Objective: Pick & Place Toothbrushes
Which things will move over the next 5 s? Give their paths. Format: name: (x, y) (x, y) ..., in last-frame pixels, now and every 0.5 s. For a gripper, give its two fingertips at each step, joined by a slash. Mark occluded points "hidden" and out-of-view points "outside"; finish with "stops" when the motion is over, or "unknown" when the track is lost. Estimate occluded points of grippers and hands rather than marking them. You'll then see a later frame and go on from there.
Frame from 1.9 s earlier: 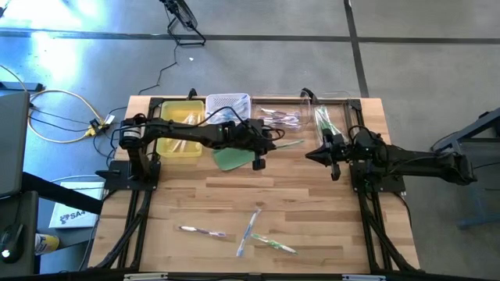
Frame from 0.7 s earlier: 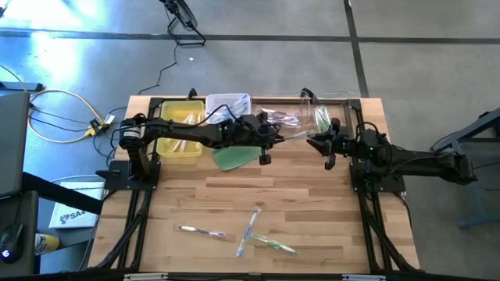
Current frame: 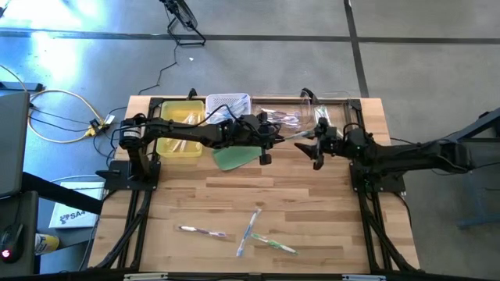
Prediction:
green wrapped toothbrush: (294, 137) (293, 138) (293, 138) (292, 138) (296, 132) (307, 125) (321, 128) stops
robot's left gripper: (284, 138)/(284, 139) (284, 139)/(284, 140) (284, 139)/(284, 141) (285, 134)/(284, 145) (275, 119)/(275, 131) (267, 116)/(267, 128) (259, 118)/(259, 129) stops
robot's right gripper: (295, 143)/(296, 133) (295, 136)/(295, 135) (295, 137)/(295, 136) (294, 137)/(294, 136) (298, 128)/(299, 127) (304, 115)/(305, 114) (326, 106)/(327, 105) (330, 119)/(331, 119) (329, 119)/(337, 116) (323, 113)/(329, 110) (306, 129)/(306, 128)

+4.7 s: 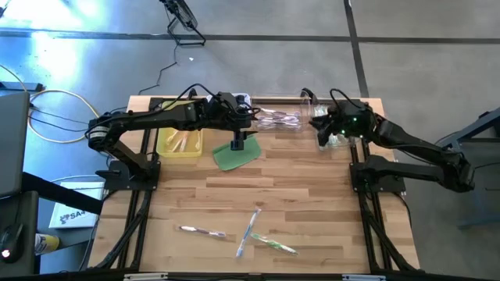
robot's left gripper: (257, 119)/(257, 130) (258, 122)/(258, 133) (260, 122)/(259, 134) (261, 125)/(260, 136) (247, 139)/(246, 151) (233, 139)/(233, 150) stops
robot's right gripper: (309, 121)/(312, 118) (306, 129)/(306, 129) (306, 129)/(306, 129) (303, 126)/(303, 126) (306, 135)/(306, 135) (313, 142)/(313, 141) (311, 151)/(311, 151) stops

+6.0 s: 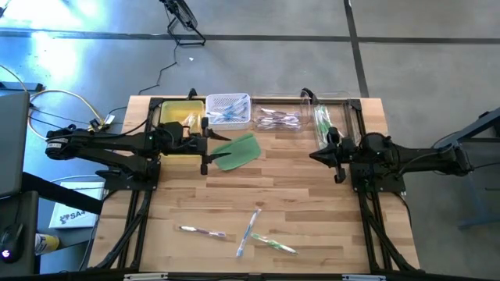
robot's left gripper: (232, 140)/(232, 152) (229, 159)/(226, 170) (227, 178)/(222, 189) (223, 187)/(218, 198) (227, 188)/(222, 199) (228, 194)/(223, 204) (222, 208)/(216, 219) (226, 222)/(221, 232) (228, 229)/(223, 239) (225, 228)/(220, 238) (222, 233)/(218, 242)
robot's right gripper: (310, 155)/(310, 155) (307, 158)/(307, 158) (306, 154)/(306, 154) (306, 154)/(306, 153) (306, 152)/(306, 152) (307, 147)/(307, 147) (305, 148)/(305, 148) (301, 151)/(301, 151) stops

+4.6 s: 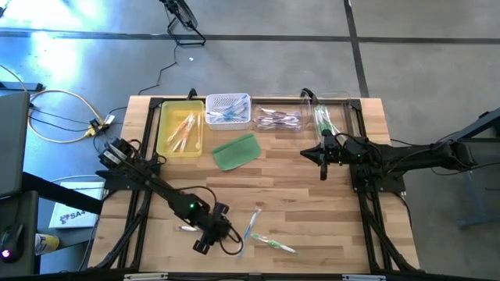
purple wrapped toothbrush: (202, 231) (202, 231) (203, 229) (210, 221) (234, 183) (259, 146) (265, 142) (272, 139) stops
robot's left gripper: (224, 230)/(219, 240) (222, 233)/(218, 242) (221, 235)/(220, 237) (229, 229)/(228, 231) (248, 199)/(248, 201) (274, 146)/(273, 149) (285, 127)/(285, 130) (285, 131)/(285, 134) stops
robot's right gripper: (300, 152)/(300, 152) (300, 153)/(300, 153) (300, 153)/(300, 153) (301, 156)/(301, 156) (309, 170)/(309, 170) (307, 168)/(307, 168) (304, 144)/(304, 142) (290, 147)/(290, 136) (267, 148)/(268, 137) (264, 144)/(265, 140) (264, 147)/(264, 145)

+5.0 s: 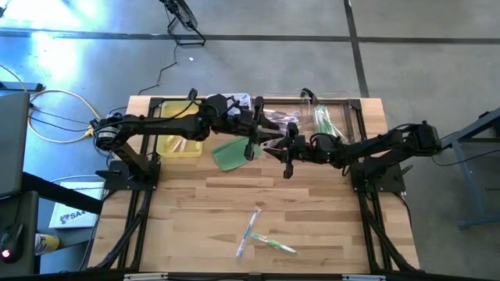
purple wrapped toothbrush: (276, 139) (277, 138) (286, 127) (282, 124) (279, 122) stops
robot's left gripper: (285, 131)/(285, 136) (284, 126)/(281, 141) (267, 114)/(263, 128) (244, 104)/(241, 119) (244, 108)/(241, 122) (244, 108)/(241, 123) (244, 109)/(240, 123) (244, 103)/(242, 118) (247, 116)/(248, 130) (247, 152)/(245, 166) (245, 174)/(241, 189)
robot's right gripper: (264, 147)/(264, 145) (268, 145)/(268, 143) (277, 135)/(278, 133) (282, 119)/(283, 117) (285, 115)/(286, 113) (292, 114)/(293, 112) (291, 114)/(296, 105) (282, 116)/(285, 111) (280, 124)/(280, 124) (281, 151)/(281, 151) (278, 170)/(278, 170)

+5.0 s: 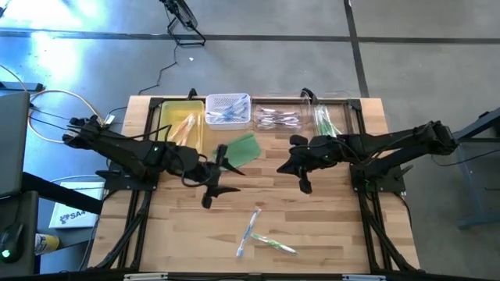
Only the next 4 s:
robot's left gripper: (245, 174)/(241, 189) (244, 177)/(240, 191) (237, 179)/(235, 193) (243, 184)/(240, 198) (242, 196)/(238, 210) (246, 199)/(244, 214) (245, 214)/(248, 225) (247, 224)/(250, 234) (250, 235)/(253, 242)
robot's right gripper: (278, 170)/(278, 170) (281, 167)/(280, 167) (294, 168)/(294, 167) (312, 179)/(312, 178) (311, 188)/(311, 188) (310, 189)/(309, 189) (307, 192)/(307, 192) (303, 194)/(303, 194) (296, 191)/(296, 191)

